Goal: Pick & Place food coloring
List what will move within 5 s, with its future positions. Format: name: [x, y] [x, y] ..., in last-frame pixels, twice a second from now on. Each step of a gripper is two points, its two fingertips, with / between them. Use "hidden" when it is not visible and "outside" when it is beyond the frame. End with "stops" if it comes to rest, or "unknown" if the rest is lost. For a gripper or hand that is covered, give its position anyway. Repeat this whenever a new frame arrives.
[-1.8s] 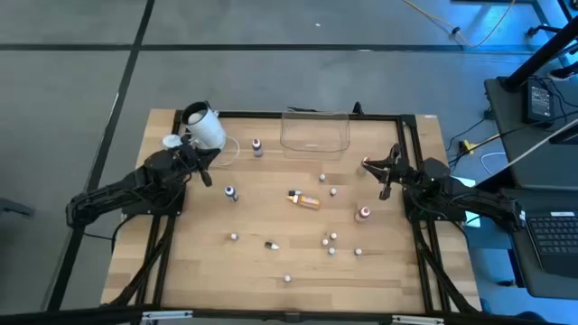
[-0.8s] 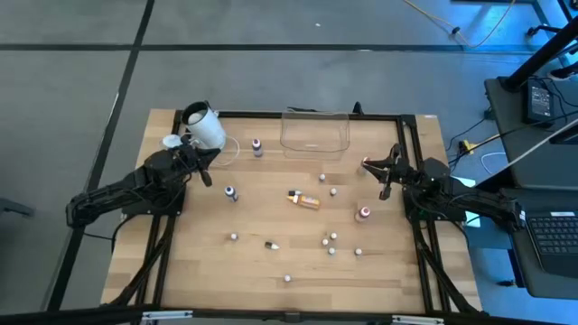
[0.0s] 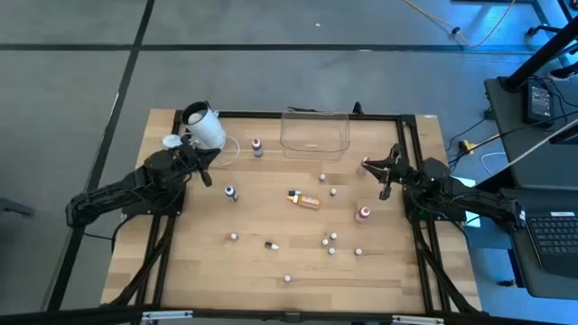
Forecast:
robot's right gripper: [363, 165]/[364, 162] [363, 166]/[364, 162] [363, 166]/[364, 162] [363, 165]/[364, 162] [363, 166]/[364, 162] [363, 165]/[364, 162] [363, 166]/[364, 162] [363, 165]/[364, 163] [366, 159]/[367, 156] [366, 160]/[370, 149] [369, 153]/[376, 143]

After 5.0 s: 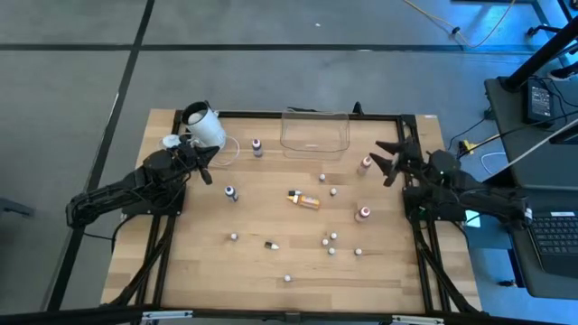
red food coloring bottle: [364, 166] [364, 166] [364, 166] hidden hidden [362, 154] [354, 131] hidden hidden hidden hidden
robot's right gripper: [369, 153]/[376, 143] [364, 153]/[372, 144] [362, 157]/[371, 149] [361, 162]/[369, 155] [363, 165]/[371, 158] [365, 162]/[369, 158] [356, 120]/[360, 115] [339, 122]/[343, 116] [334, 124]/[338, 119] stops

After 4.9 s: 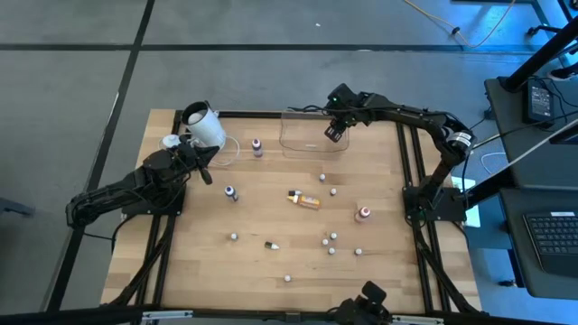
robot's left gripper: [220, 148]/[220, 148] [220, 148]/[220, 148] [220, 148]/[220, 148] [220, 148]/[220, 148] [220, 148]/[220, 148] [222, 152]/[223, 153] [221, 147]/[224, 154] [236, 144]/[238, 151] [261, 128]/[265, 133] [257, 135]/[263, 139] [254, 137]/[260, 141]
robot's right gripper: [335, 125]/[339, 119] [335, 125]/[340, 119] [337, 122]/[342, 116] [340, 132]/[345, 124] [353, 155]/[356, 146] [353, 156]/[356, 146] [349, 156]/[352, 147] [344, 154]/[347, 144] stops

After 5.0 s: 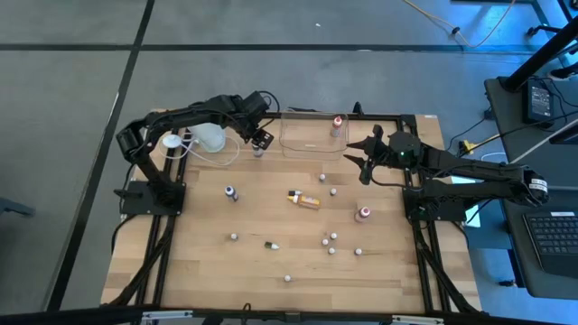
purple food coloring bottle: [256, 148] [256, 148] [256, 148] [256, 148] [256, 148] [256, 148] hidden [291, 110] [293, 116] hidden hidden
robot's left gripper: [254, 137]/[260, 141] [254, 137]/[260, 141] [251, 137]/[260, 144] [251, 141]/[260, 148] [251, 142]/[259, 149] [253, 143]/[256, 146] [258, 125]/[262, 128] [281, 106]/[285, 110] [285, 114]/[289, 118] [285, 121]/[288, 124] [283, 120]/[287, 123]

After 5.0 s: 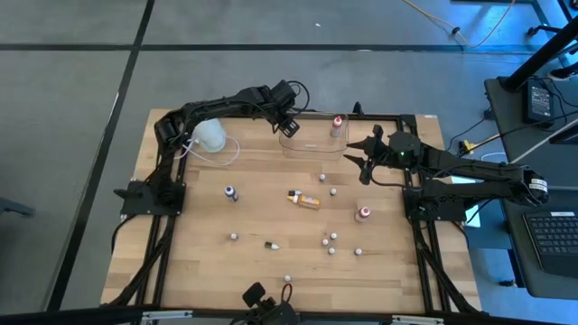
robot's left gripper: [283, 120]/[287, 123] [283, 120]/[287, 124] [284, 122]/[288, 125] [285, 122]/[289, 126] [285, 122]/[289, 126] [284, 120]/[289, 125] [290, 112]/[294, 119] [296, 150]/[298, 159] [284, 161]/[285, 170] stops
robot's right gripper: [344, 155]/[347, 146] [344, 155]/[347, 146] [344, 155]/[347, 146] [344, 155]/[347, 146] [344, 155]/[347, 146] [344, 155]/[347, 146] [343, 157]/[346, 147] [342, 159]/[345, 150] [349, 203]/[341, 182] [362, 218]/[358, 196] [364, 219]/[363, 198]

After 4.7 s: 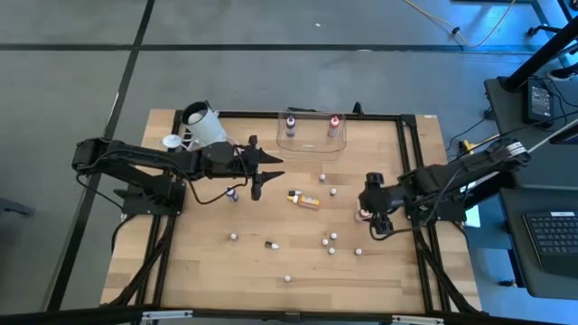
pink food coloring bottle: [362, 214] [362, 214] hidden hidden hidden hidden hidden hidden [337, 158] hidden hidden
robot's right gripper: [363, 220]/[360, 198] [364, 220]/[363, 199] [364, 219]/[364, 199] [364, 217]/[365, 196] [365, 218]/[366, 200] [365, 219]/[365, 207] [364, 218]/[364, 209] [360, 209]/[361, 202] [343, 159]/[344, 150] [328, 135]/[329, 127] [324, 130]/[325, 123]

